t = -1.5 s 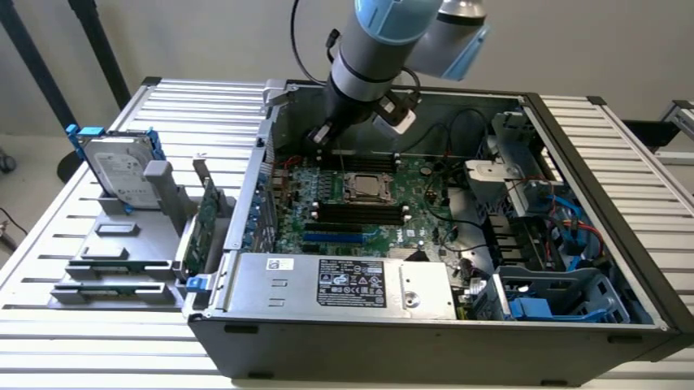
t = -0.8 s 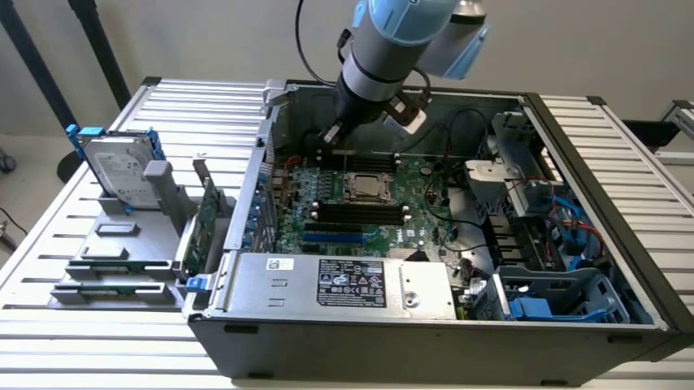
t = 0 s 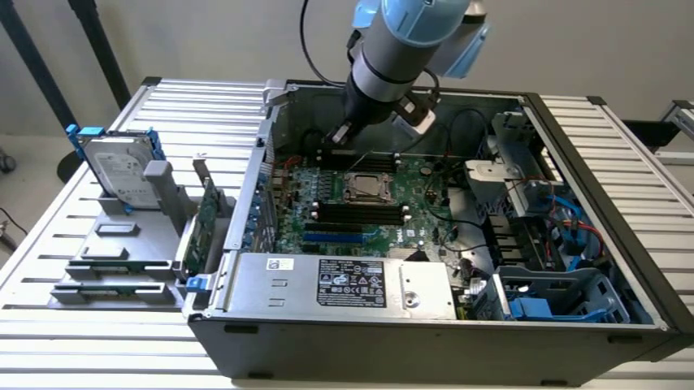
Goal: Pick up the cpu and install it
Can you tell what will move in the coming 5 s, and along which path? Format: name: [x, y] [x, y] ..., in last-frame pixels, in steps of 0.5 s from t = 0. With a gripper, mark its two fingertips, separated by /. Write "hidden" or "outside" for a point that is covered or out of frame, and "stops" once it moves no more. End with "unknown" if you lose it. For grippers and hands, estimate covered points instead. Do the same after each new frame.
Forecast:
gripper: [346, 144]/[346, 144] [347, 147]/[347, 147] [348, 150]/[349, 149] [348, 152]/[348, 152] [347, 155]/[347, 155] [347, 158]/[347, 157] [348, 160]/[348, 160] [348, 163]/[349, 163] stops

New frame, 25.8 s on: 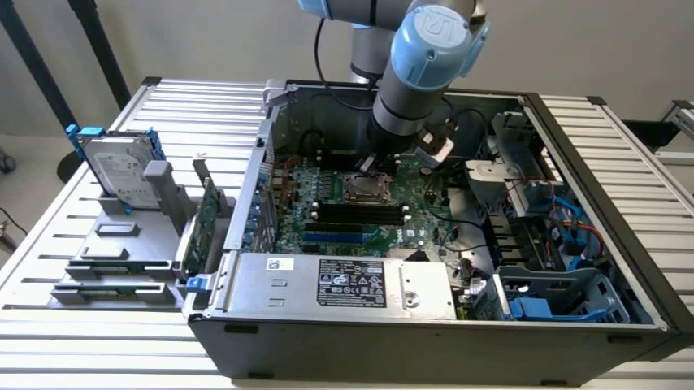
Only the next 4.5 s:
gripper: [375, 171]/[375, 171] [375, 170]/[375, 170] [372, 169]/[372, 169] [365, 168]/[365, 168] [358, 168]/[359, 167] [353, 167]/[353, 167] [349, 166]/[349, 166] stops

